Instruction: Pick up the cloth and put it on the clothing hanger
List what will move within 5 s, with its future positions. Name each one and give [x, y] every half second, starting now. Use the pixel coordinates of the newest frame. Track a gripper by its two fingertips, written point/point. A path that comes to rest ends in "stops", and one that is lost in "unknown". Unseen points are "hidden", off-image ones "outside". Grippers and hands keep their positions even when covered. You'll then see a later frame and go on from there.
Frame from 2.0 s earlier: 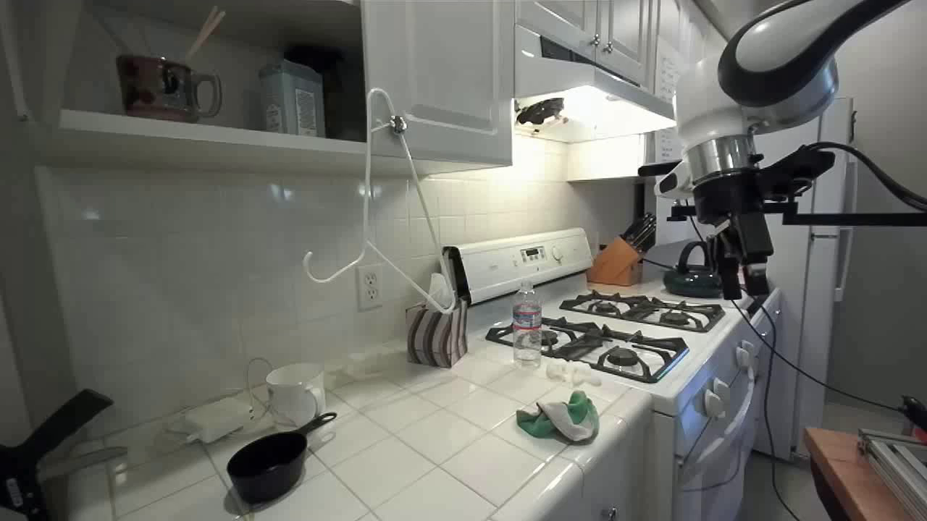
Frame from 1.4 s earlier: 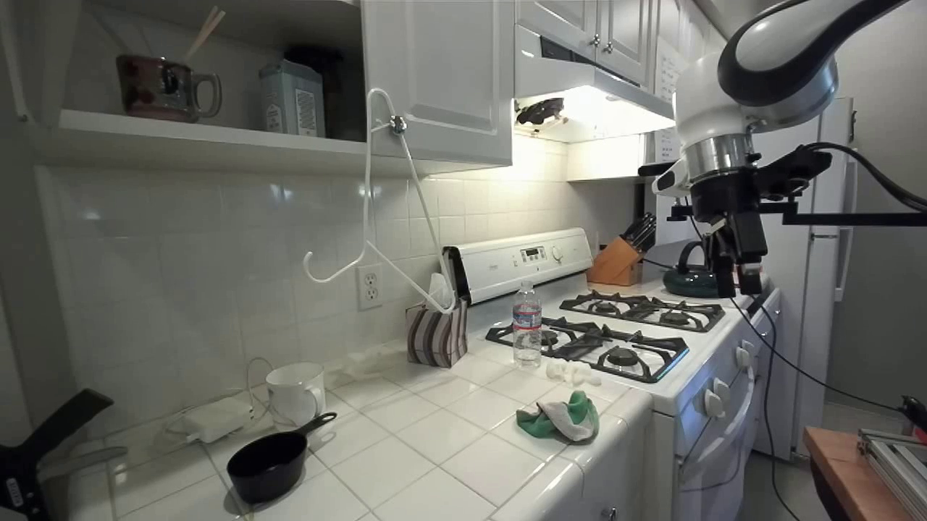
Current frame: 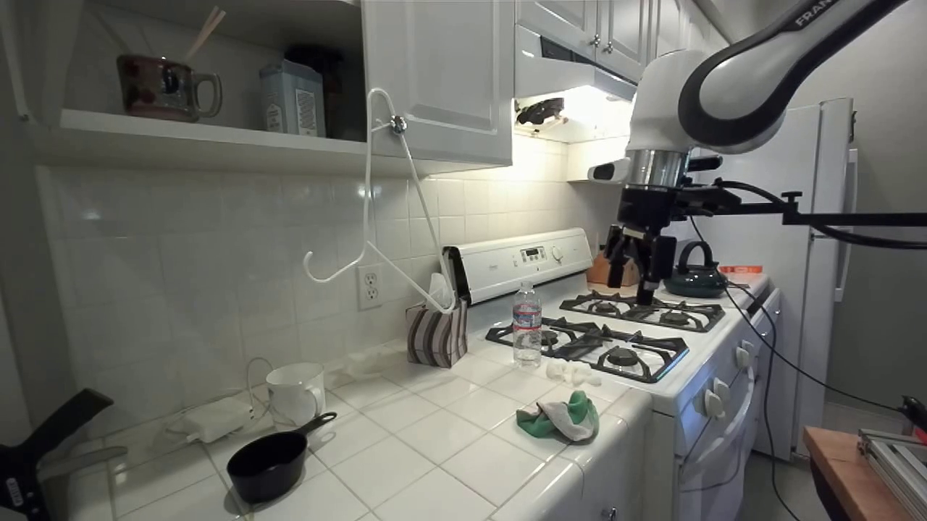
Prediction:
gripper: [615, 288]/[641, 304] [598, 303]/[632, 322] [592, 304]/[628, 325] [561, 321]/[600, 346] [563, 354]/[602, 376] [571, 379]/[593, 391] [566, 389]/[592, 402] [570, 396]/[592, 407] [571, 397]/[589, 406] [576, 399]/[577, 400] [573, 397]/[574, 398]

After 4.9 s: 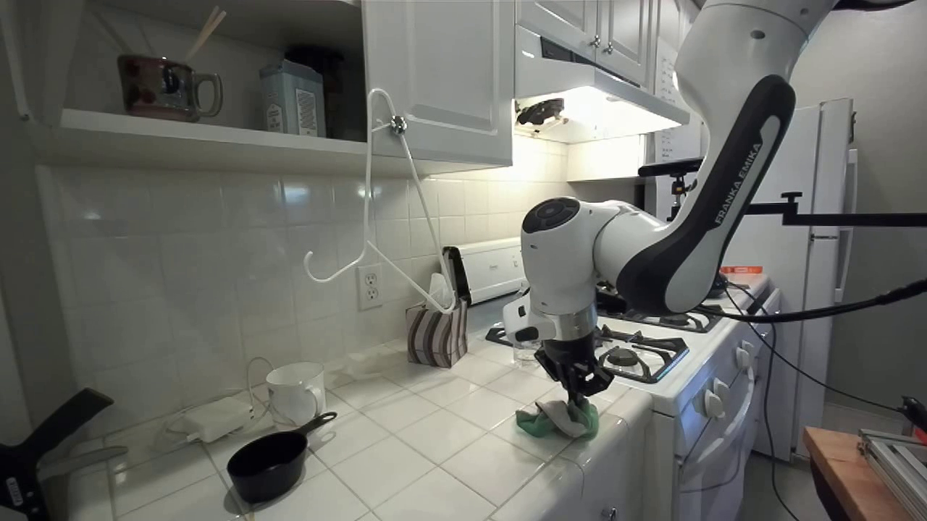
green and white cloth: [561, 417] [552, 401] [547, 395] [548, 406] stops
gripper: [575, 399]/[576, 400] [557, 372]/[558, 372] [551, 352]/[554, 354] [555, 357]/[556, 357] [556, 369]/[576, 381] [561, 379]/[588, 401] [554, 377]/[570, 399] [553, 384]/[567, 410] [561, 389]/[572, 411] [566, 397]/[567, 399] [563, 387]/[572, 408]

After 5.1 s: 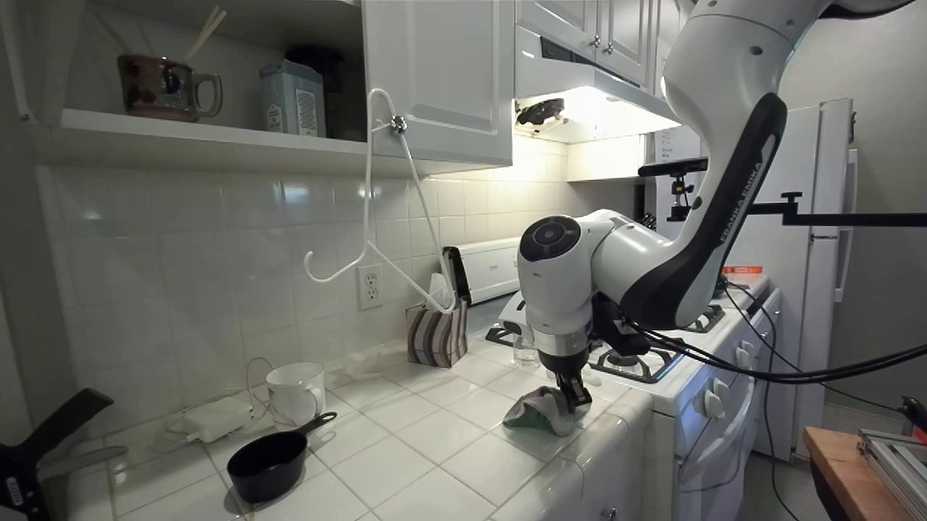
green and white cloth: [546, 412] [546, 412] [546, 411] [547, 410] [534, 380] [522, 324] [529, 285] [525, 287] [522, 254] [508, 223] [484, 207]
gripper: [563, 385]/[573, 409] [563, 389]/[570, 405] [560, 388]/[567, 402] [562, 392]/[563, 394] [545, 348]/[546, 350] [531, 257]/[532, 259] [530, 218]/[531, 220] [530, 220]/[532, 221] [533, 198]/[533, 200] [518, 160]/[518, 161] [496, 149]/[495, 150]

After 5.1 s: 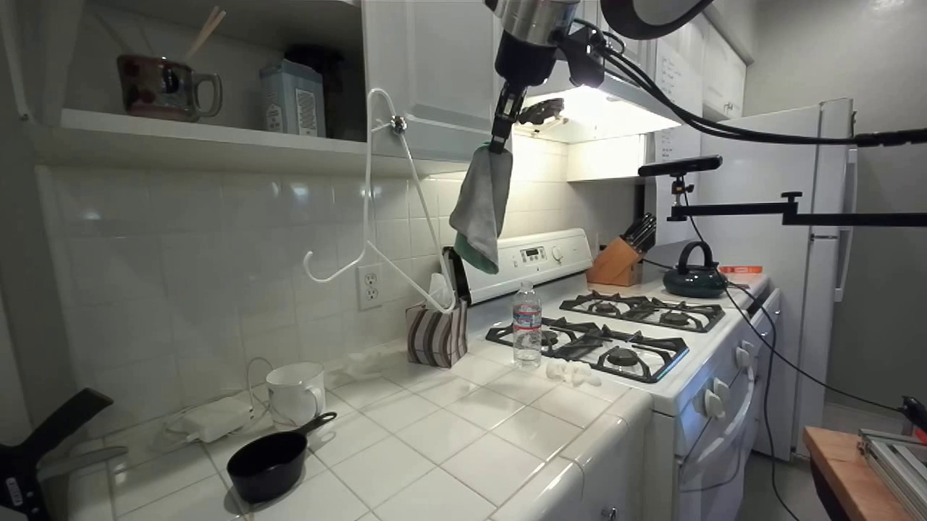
green and white cloth: [481, 205] [494, 210] [478, 209] [454, 214] [436, 215] [424, 219] [415, 229] [421, 231] [411, 234] [397, 234] [378, 235]
gripper: [495, 149]/[495, 150] [505, 152]/[504, 154] [488, 150]/[486, 151] [448, 157]/[446, 158] [445, 158]/[443, 159] [427, 164]/[426, 165] [422, 180]/[420, 181] [422, 172]/[420, 173] [405, 178]/[403, 180] [395, 183]/[394, 184] [379, 174]/[378, 175]

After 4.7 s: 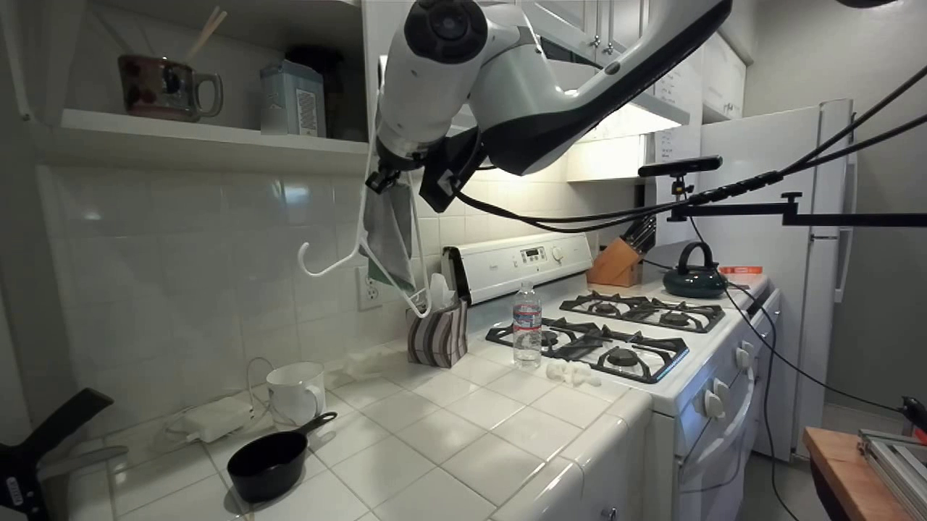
green and white cloth: [388, 232] [369, 238] [384, 251] [400, 264] [412, 276] [424, 287] [435, 286] [444, 273] [446, 280] [450, 278] [458, 256]
white plastic clothes hanger: [377, 204] [381, 205] [389, 211] [396, 214] [400, 215] [403, 215] [399, 216] [389, 216] [381, 215] [384, 217] [407, 215]
gripper: [389, 179]/[387, 181] [375, 179]/[374, 181] [385, 188]/[384, 190] [404, 206]/[403, 207] [404, 209]/[403, 210] [422, 234]/[421, 235] [452, 218]/[451, 220] [484, 208]/[483, 210] [482, 276]/[481, 278] [481, 256]/[480, 258] [472, 206]/[470, 208]

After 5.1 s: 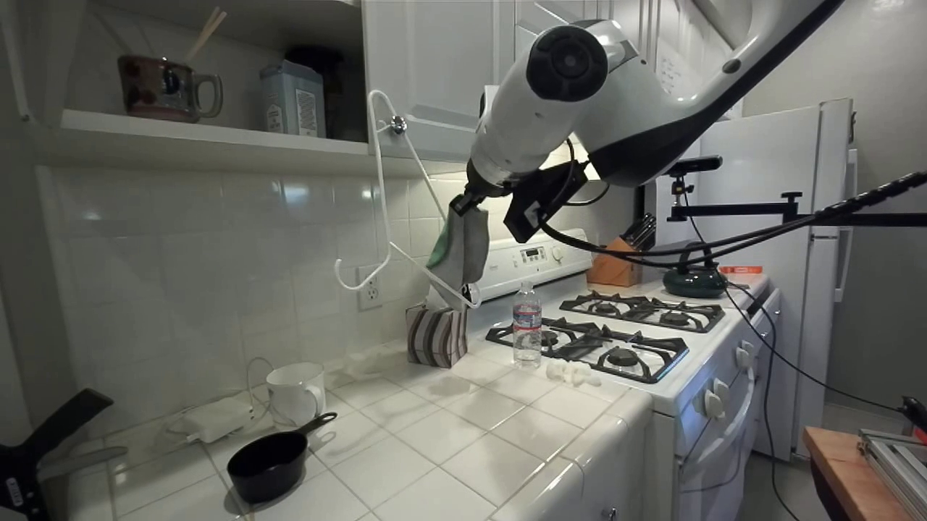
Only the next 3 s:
green and white cloth: [459, 253] [444, 277] [430, 299] [425, 306] [422, 311] [423, 313] [415, 311]
white plastic clothes hanger: [410, 214] [390, 214] [372, 214] stops
gripper: [469, 203]/[467, 204] [459, 226]/[457, 227] [460, 264]/[458, 266] [464, 312]/[463, 314] [446, 354]/[434, 381] [440, 367]/[419, 414] [506, 385]/[492, 419]

